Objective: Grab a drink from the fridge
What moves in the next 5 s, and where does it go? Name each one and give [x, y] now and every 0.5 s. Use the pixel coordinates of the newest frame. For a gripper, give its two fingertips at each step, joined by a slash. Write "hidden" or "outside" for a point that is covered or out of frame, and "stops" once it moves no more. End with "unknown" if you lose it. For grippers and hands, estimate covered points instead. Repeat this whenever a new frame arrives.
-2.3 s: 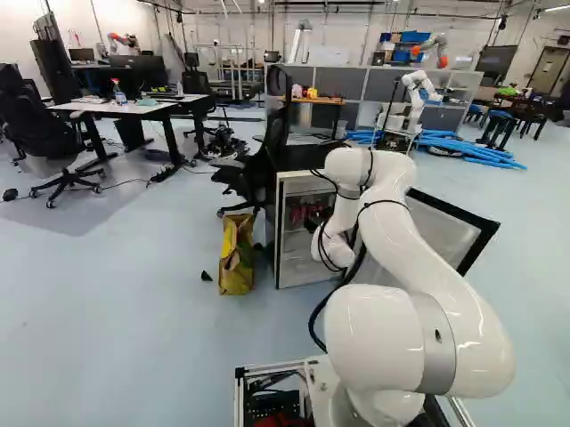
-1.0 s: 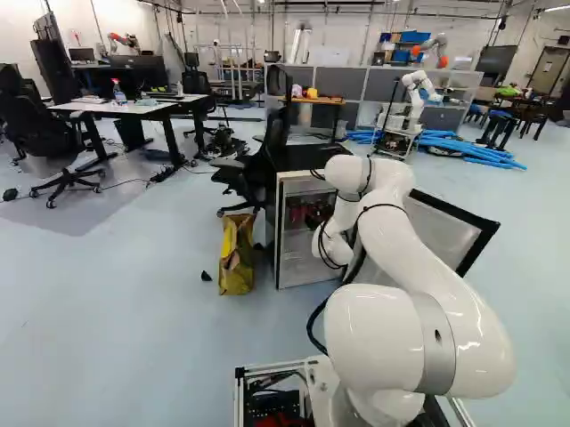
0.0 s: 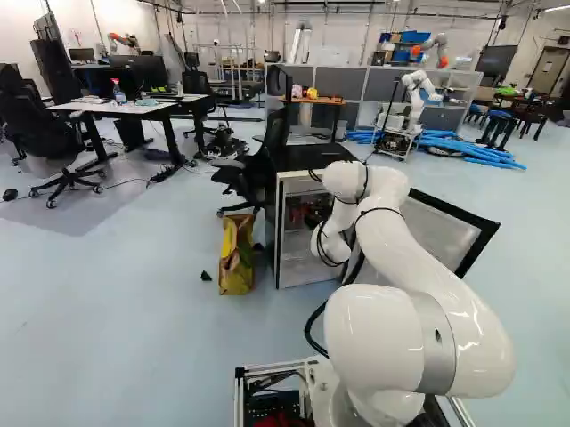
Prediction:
red soda can: [313, 212] [313, 212] [313, 212] [313, 212] [313, 210] [314, 211] [316, 211] [319, 212] [322, 211] [326, 211] [329, 210]
robot's right gripper: [305, 213]/[319, 212] [305, 212]/[319, 210] [304, 210]/[318, 209] [307, 210]/[315, 209] [307, 208]/[315, 207] [308, 208]/[316, 207] [309, 208]/[317, 208] [311, 208]/[320, 208] [314, 208]/[324, 208] [318, 208]/[328, 208] [320, 208]/[331, 208]

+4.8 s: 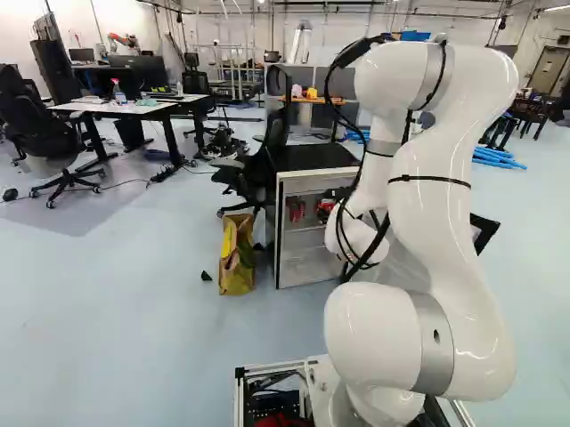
red soda can: [328, 211] [330, 209] [332, 204] [332, 199] [332, 195] [333, 191] [333, 186] [333, 180] [332, 168] [328, 160] [323, 153]
robot's right gripper: [319, 208]/[330, 208] [321, 206]/[332, 206] [322, 198]/[334, 198] [322, 194]/[334, 194] [323, 192]/[335, 191] [323, 189]/[335, 188] [323, 185]/[336, 184] [324, 177]/[336, 176] [323, 166]/[336, 164] [320, 155]/[332, 153] [315, 151]/[326, 149]

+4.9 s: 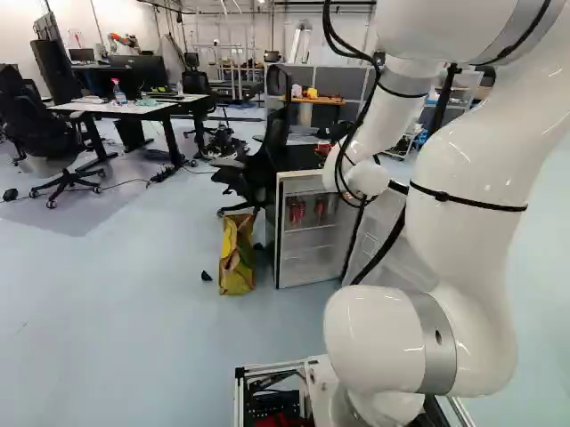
red soda can: [324, 154] [320, 150] [315, 150] [309, 149] [304, 148] stops
robot's right gripper: [316, 152]/[327, 150] [311, 148]/[322, 147] [307, 147]/[318, 146] [303, 147]/[314, 146] [300, 147]/[310, 146] [295, 145]/[305, 144] [293, 145]/[303, 144] [293, 145]/[303, 144] [289, 146]/[307, 144] [285, 148]/[312, 145] [286, 151]/[314, 149]

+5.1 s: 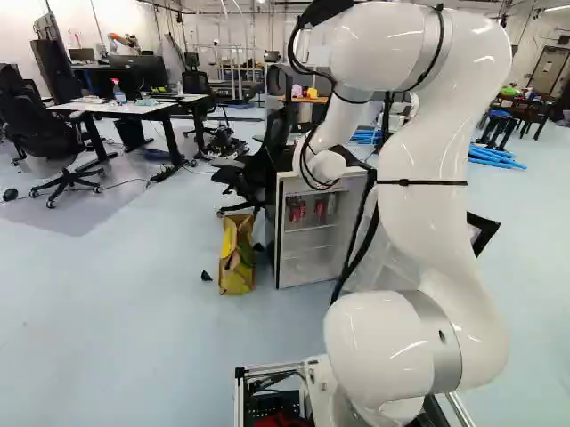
robot's right gripper: [286, 152]/[315, 149] [294, 153]/[324, 151] [308, 158]/[340, 158] [328, 157]/[362, 162] [346, 162]/[381, 172] [363, 158]/[400, 170] [380, 157]/[419, 170] [393, 160]/[433, 175] [404, 165]/[443, 181] [413, 169]/[452, 185] [419, 171]/[457, 188]

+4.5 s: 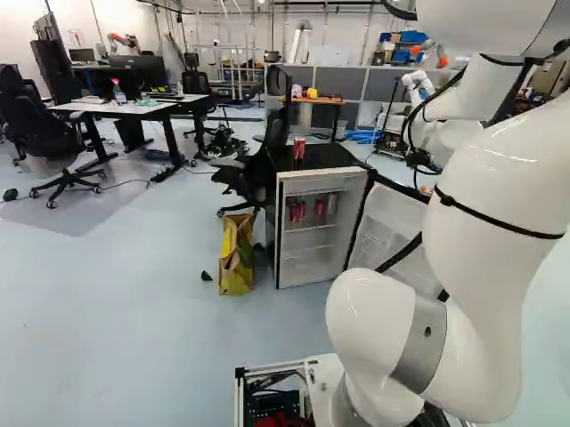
robot's right gripper: [413, 169]/[452, 185] [419, 171]/[457, 188] [421, 172]/[458, 189] [422, 174]/[457, 190] [421, 177]/[455, 194] [418, 183]/[451, 199] [412, 190]/[445, 207] [409, 193]/[443, 211] [408, 194]/[442, 212] stops

